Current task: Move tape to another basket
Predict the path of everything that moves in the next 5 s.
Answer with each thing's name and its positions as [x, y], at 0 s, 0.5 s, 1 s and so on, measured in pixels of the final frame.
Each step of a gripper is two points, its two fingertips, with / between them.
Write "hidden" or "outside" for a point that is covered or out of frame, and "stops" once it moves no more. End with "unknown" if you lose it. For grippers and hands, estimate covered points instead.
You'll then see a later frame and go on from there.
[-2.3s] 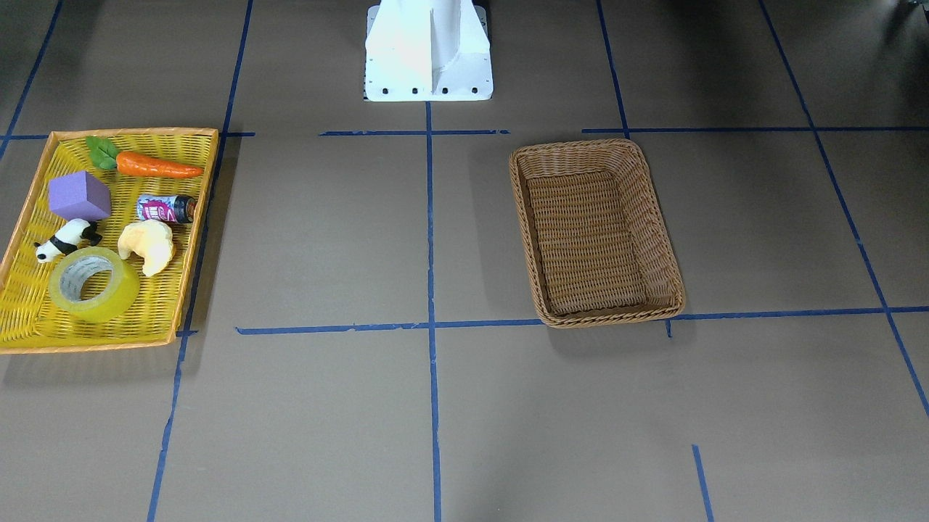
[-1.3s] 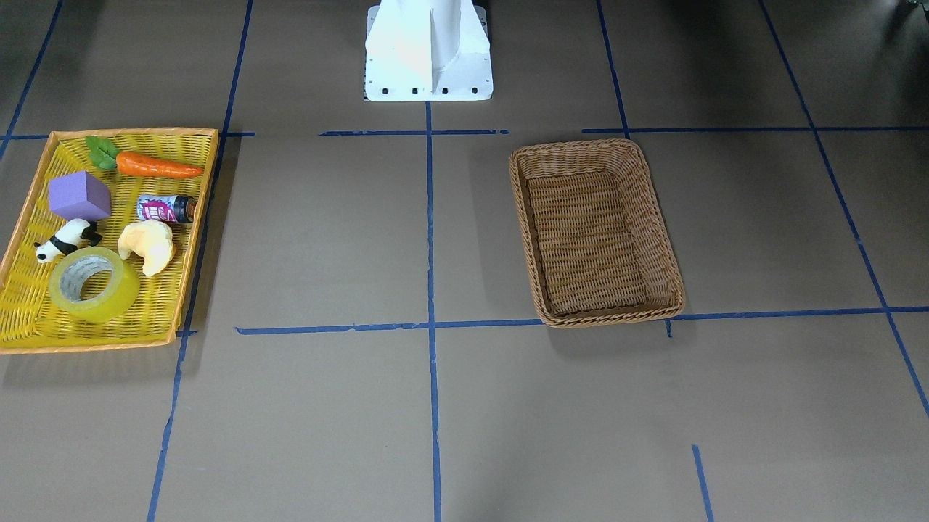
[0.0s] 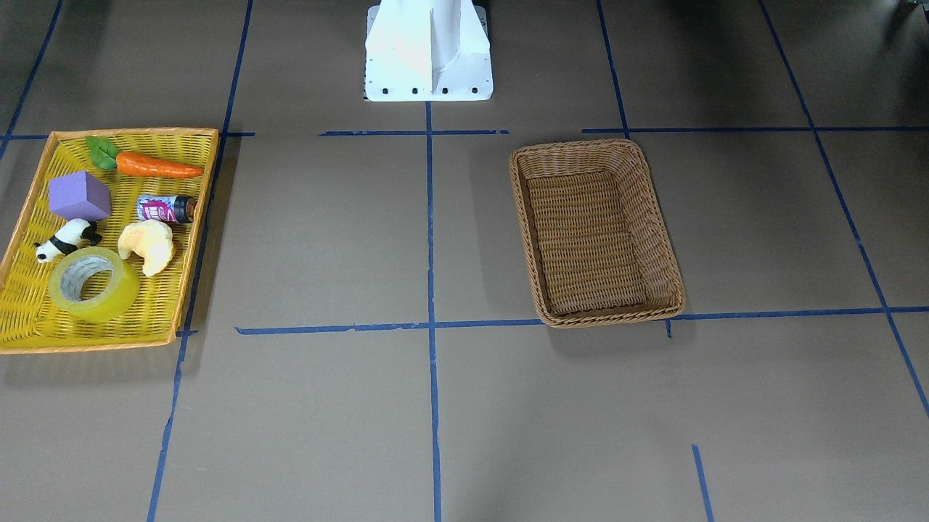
yellow tape roll: [94, 284] [94, 284] [94, 284] [94, 284] [94, 284] [94, 284] [94, 285] [93, 285] [91, 286] [77, 285] [69, 272]
robot's right gripper: outside outside outside [25, 270]/outside [63, 273]/[5, 283] [82, 284]/[25, 293] [87, 286]/[31, 294] [89, 286]/[38, 293] [77, 292]/[64, 294] [67, 295]/[54, 298] [48, 279]/[36, 282]

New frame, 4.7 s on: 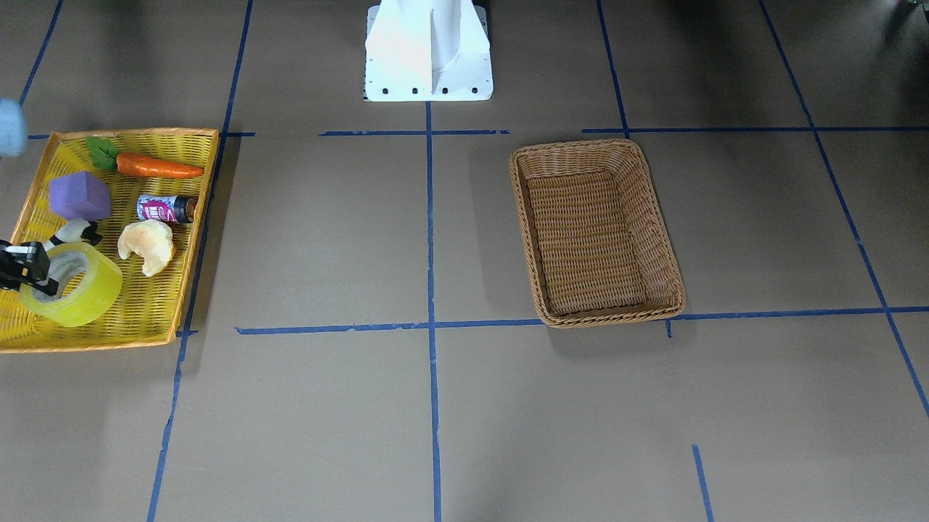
yellow tape roll: [73, 284] [66, 265] [130, 239] [205, 212] [275, 175] [334, 120] [392, 64] [413, 46] [421, 46] [428, 49] [430, 43]
robot's left gripper: outside outside outside/[902, 185] [828, 191]/[789, 189] [727, 169]/[703, 165] [615, 134]/[608, 124] [524, 91]/[526, 77] [484, 58]/[488, 44] [450, 37]/[449, 23] [444, 29]/[442, 14] [445, 28]/[442, 13]
robot's right gripper: [57, 291]/[44, 294] [54, 272]/[41, 275] [119, 251]/[110, 253] [212, 230]/[205, 233] [283, 184]/[280, 188] [350, 118]/[347, 125] [406, 70]/[403, 78] [413, 61]/[411, 69] [425, 55]/[422, 63] [429, 64]/[426, 72] [433, 55]/[429, 62]

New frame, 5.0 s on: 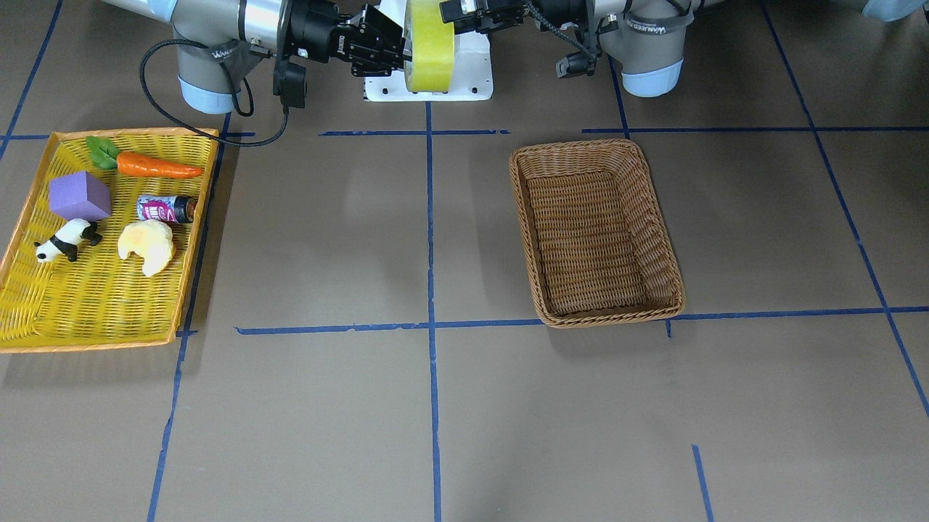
yellow tape roll: [430, 43] [436, 35] [443, 26] [450, 28] [460, 31] [472, 34] [508, 79] [548, 129] [588, 179] [594, 204] [590, 221]
robot's left gripper: [445, 28]/[442, 13] [445, 29]/[442, 14] [445, 27]/[442, 11] [441, 25]/[439, 12] [435, 22]/[435, 18] [455, 29]/[455, 25] [524, 92]/[522, 90] [568, 150]/[563, 151] [576, 187]/[569, 188] [573, 215]/[564, 216] [581, 218]/[568, 219]
robot's right gripper: [432, 56]/[429, 64] [438, 40]/[434, 48] [441, 40]/[438, 48] [442, 38]/[438, 47] [437, 23]/[425, 55] [429, 31]/[416, 66] [400, 79]/[378, 109] [312, 150]/[275, 168] [225, 226]/[173, 237] [119, 269]/[46, 283] [40, 267]/outside

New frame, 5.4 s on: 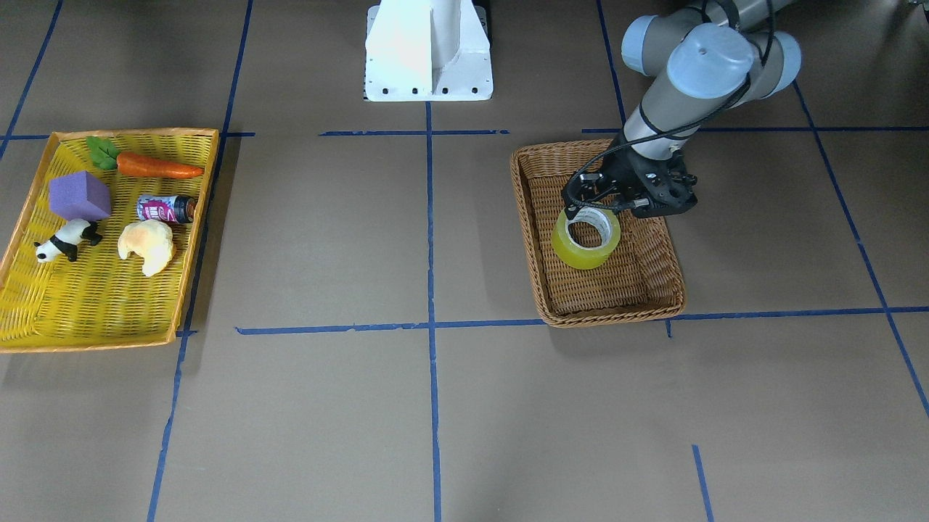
robot's left gripper: [609, 211]/[571, 215] [701, 196]/[649, 197] [820, 196]/[766, 193] outside/[882, 190] outside outside outside outside stops

